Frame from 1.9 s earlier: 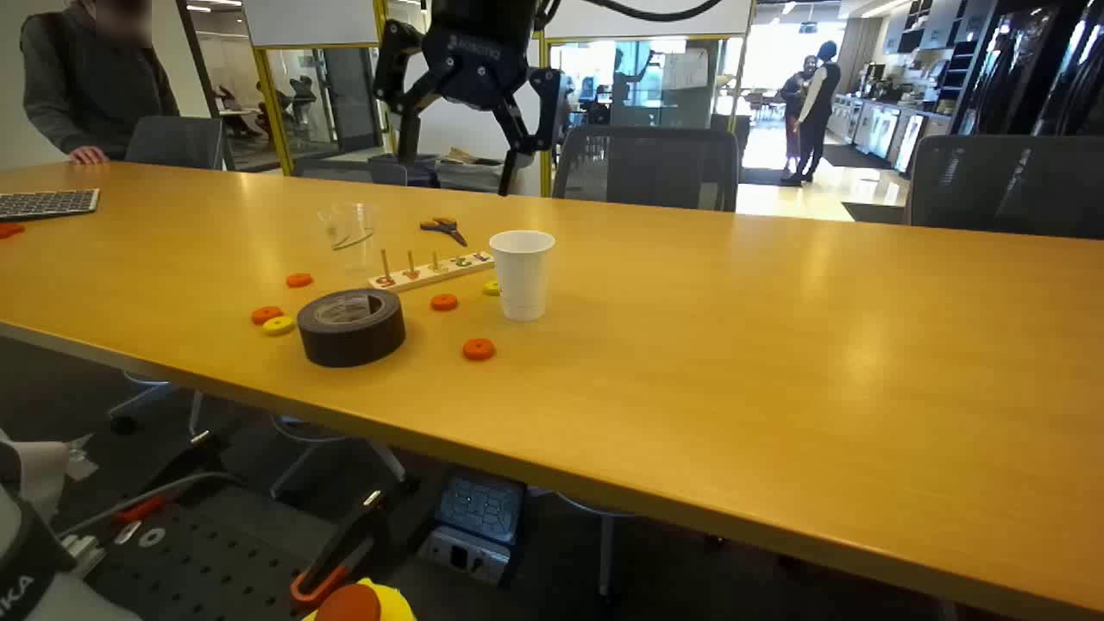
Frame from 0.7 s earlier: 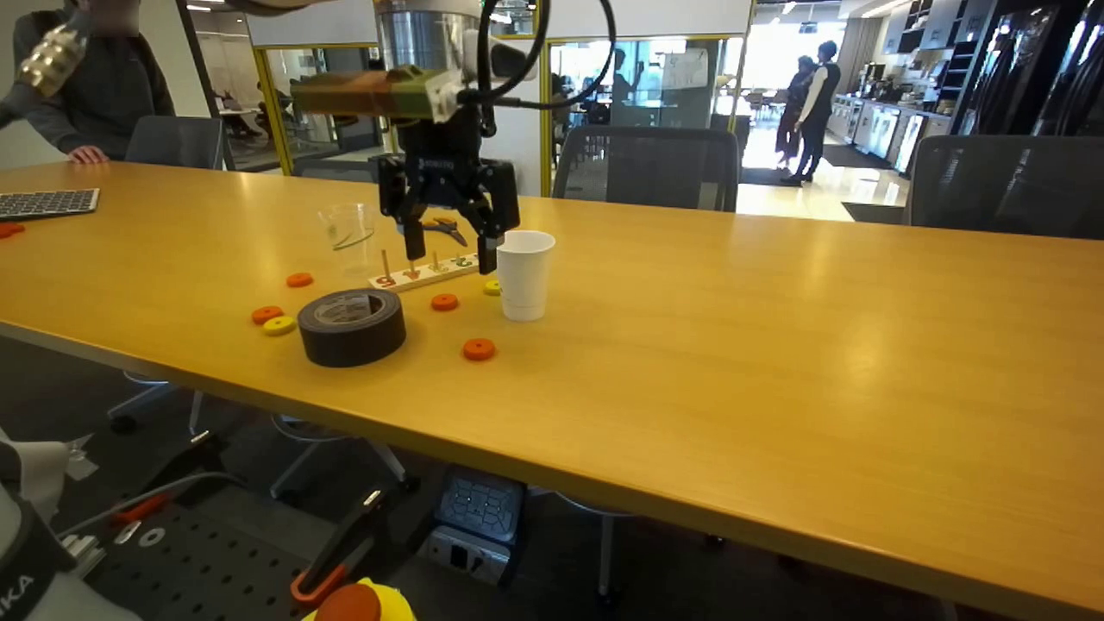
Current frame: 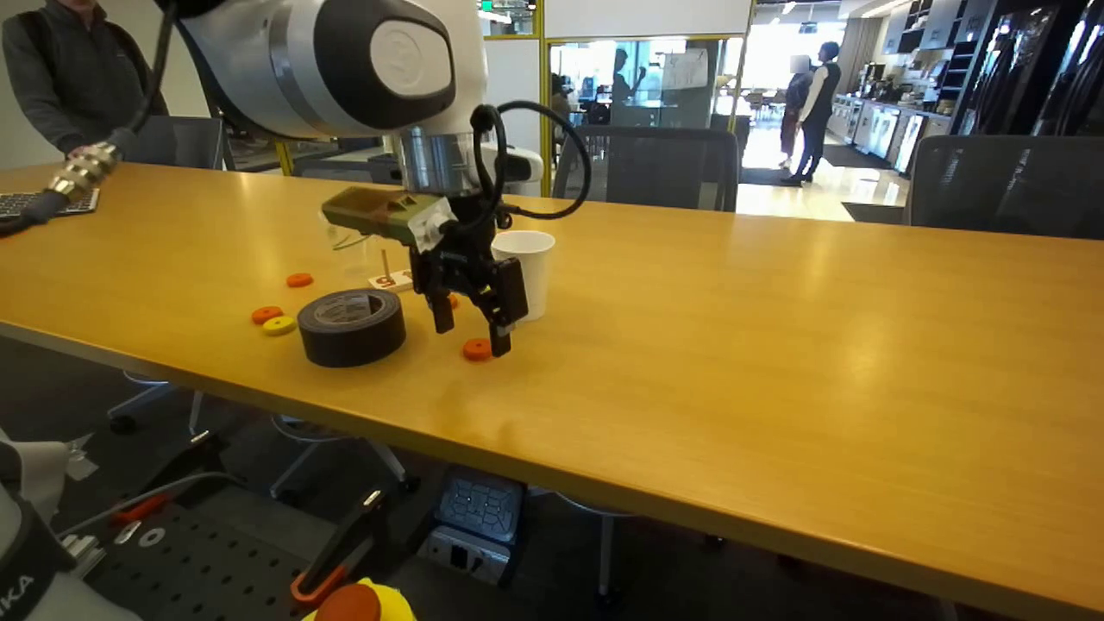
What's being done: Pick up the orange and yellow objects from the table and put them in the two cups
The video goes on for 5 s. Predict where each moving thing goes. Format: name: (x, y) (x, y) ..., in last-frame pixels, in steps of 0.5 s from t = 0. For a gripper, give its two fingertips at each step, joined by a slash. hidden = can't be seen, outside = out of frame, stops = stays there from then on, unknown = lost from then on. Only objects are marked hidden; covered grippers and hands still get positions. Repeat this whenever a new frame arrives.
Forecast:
orange ring: (478, 348) (483, 342) (483, 342) (483, 342) (483, 342) (483, 342) (484, 322) (487, 270) (502, 246) (522, 235) (532, 231)
gripper: (500, 351)/(447, 332) (512, 368)/(463, 346) (516, 353)/(468, 333) (514, 354)/(466, 334) (513, 355)/(465, 335) (503, 349)/(474, 337) (496, 341)/(474, 333) (508, 273)/(485, 270) (519, 243)/(496, 241) (539, 243)/(519, 239) (549, 235)/(528, 232)

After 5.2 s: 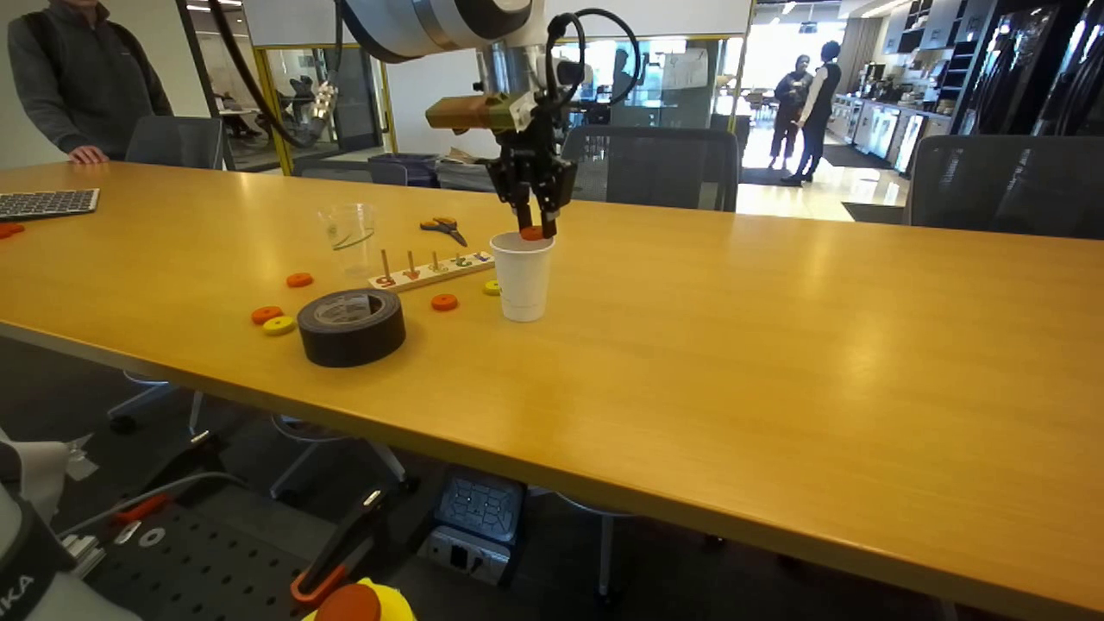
gripper: (549, 237)/(528, 234) (548, 237)/(527, 234) (558, 228)/(516, 223) (528, 187)/(477, 186) (464, 205)/(412, 200) (453, 246)/(402, 240) (450, 279)/(401, 271) (457, 301)/(410, 292) (468, 308)/(422, 298) (469, 307)/(426, 297) (459, 304)/(440, 298)

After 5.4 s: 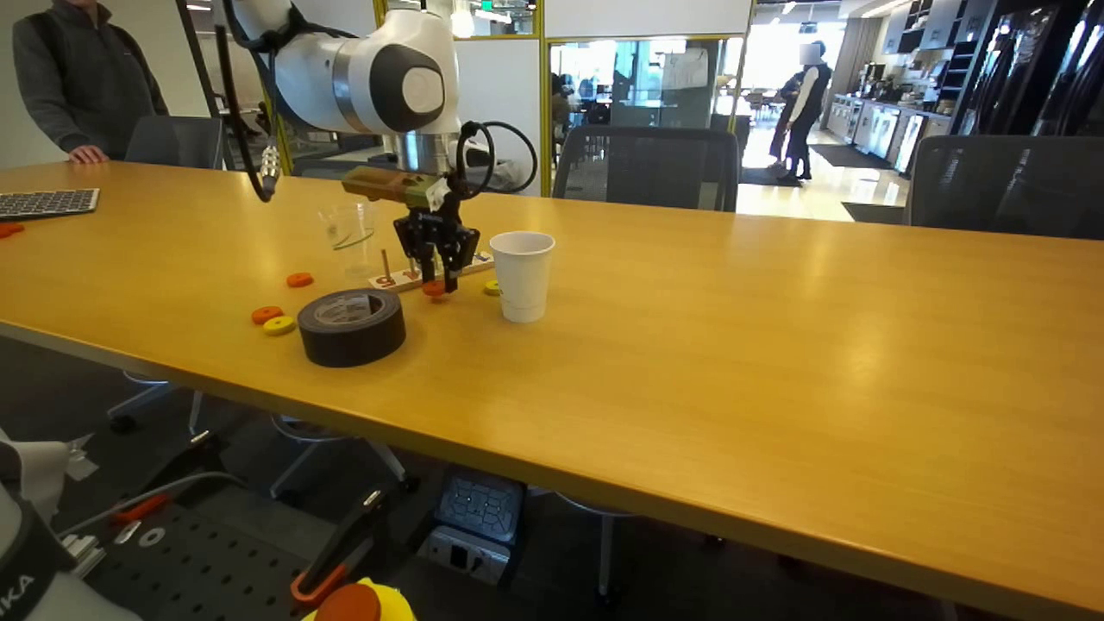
orange ring: (435, 288) (450, 232) (483, 206) (505, 205) (521, 212) (523, 223) hidden hidden hidden hidden hidden
gripper: (451, 291)/(431, 286) (462, 232)/(442, 230) (503, 203)/(484, 206) (523, 203)/(505, 207) (542, 211)/(524, 215) (542, 224)/(524, 227) (548, 221)/(510, 226) (524, 207)/(475, 213) (504, 244)/(450, 243) (518, 278)/(462, 281) (520, 279)/(466, 284)

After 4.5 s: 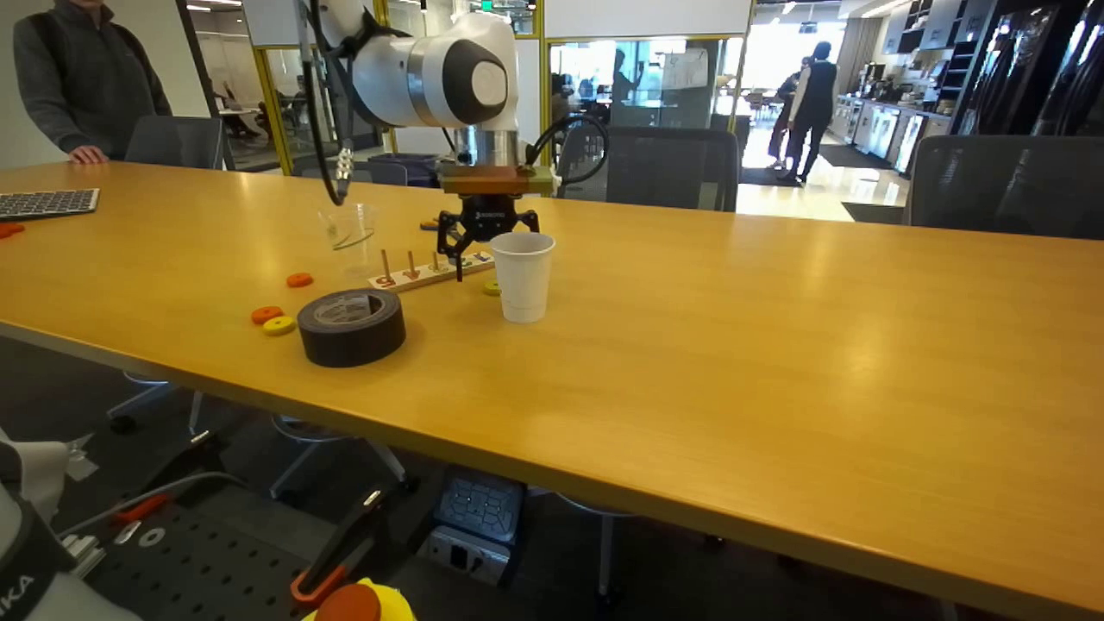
yellow ring: (495, 286) (495, 286) (495, 286) (497, 287) (499, 281) (488, 257) (449, 217) (397, 194) (359, 195) (349, 198) (359, 245)
gripper: (518, 279)/(463, 281) (521, 279)/(466, 284) (525, 282)/(472, 288) (527, 284)/(476, 290) (516, 287)/(493, 290) (509, 268)/(486, 272) (460, 211)/(438, 216) (410, 193)/(387, 197) (372, 195)/(348, 197) (364, 199)/(339, 200) (373, 200)/(323, 199)

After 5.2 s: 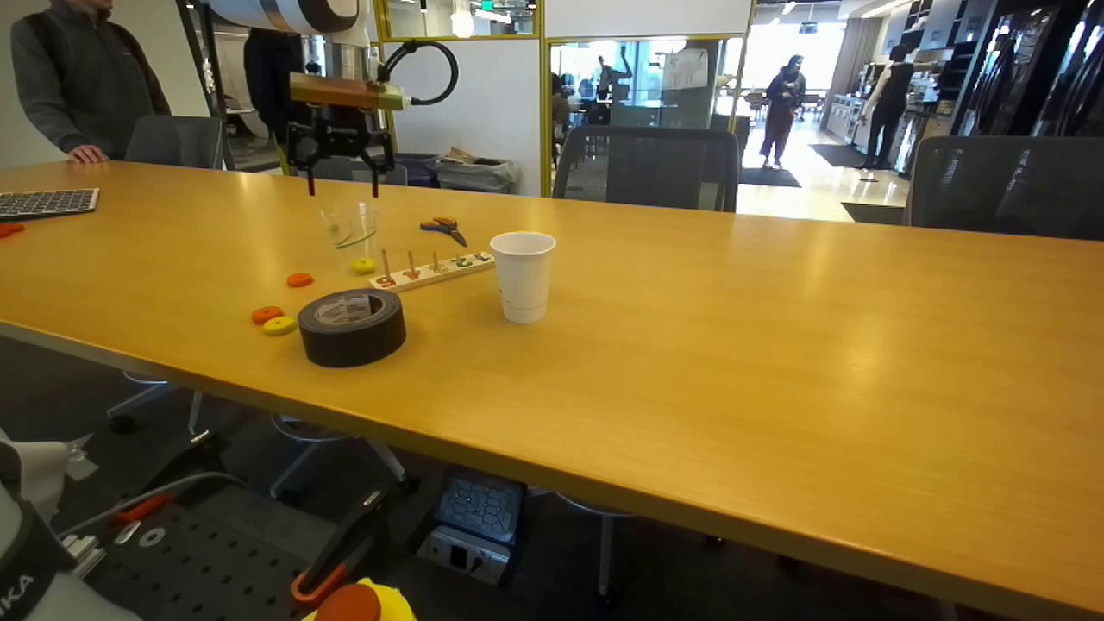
orange ring: (300, 279) (300, 279) (300, 279) (300, 279) (300, 279) (300, 279) (300, 279) (300, 279) (306, 279) (310, 286) (339, 239)
gripper: (374, 196)/(317, 195) (358, 184)/(299, 187) (318, 210)/(261, 212) (313, 251)/(260, 249) (320, 280)/(270, 275) (329, 282)/(280, 277) (329, 282)/(281, 276) (325, 282)/(286, 278) (322, 278)/(300, 276) (328, 285)/(306, 284) (347, 239)/(326, 242)

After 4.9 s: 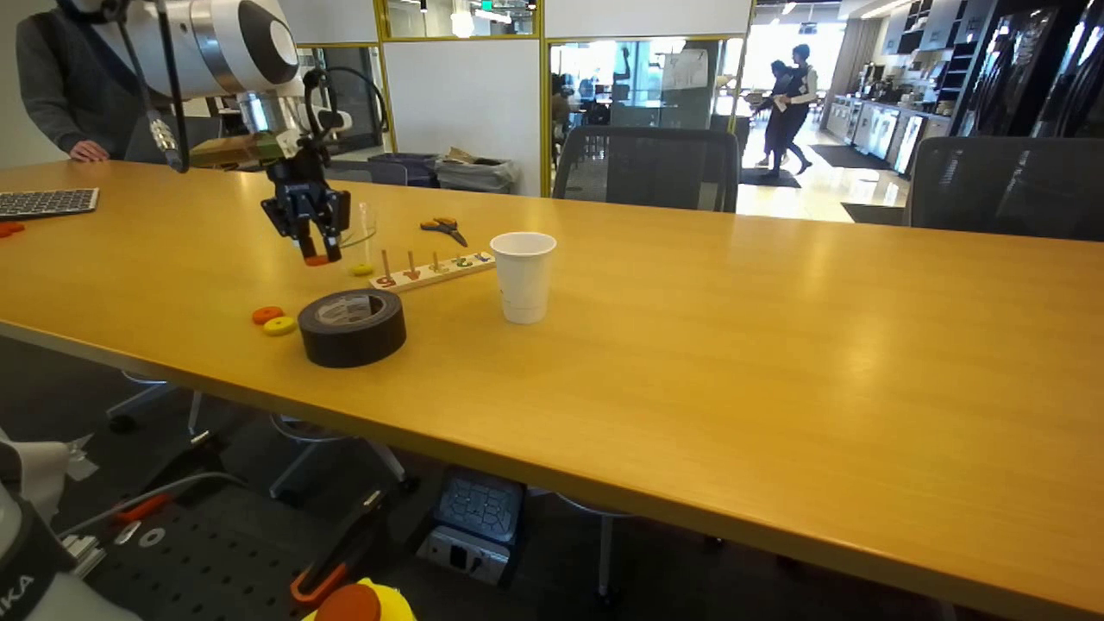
orange ring: (317, 259) (398, 188) (490, 186) (506, 215) (503, 228) hidden hidden hidden hidden hidden hidden
gripper: (336, 260)/(314, 262) (417, 181)/(397, 186) (509, 183)/(489, 188) (527, 216)/(509, 218) (520, 232)/(503, 230) (532, 232)/(515, 230) (536, 230)/(504, 226) (490, 214)/(443, 213) (400, 232)/(343, 226) (348, 267)/(277, 266) (300, 292)/(224, 297)

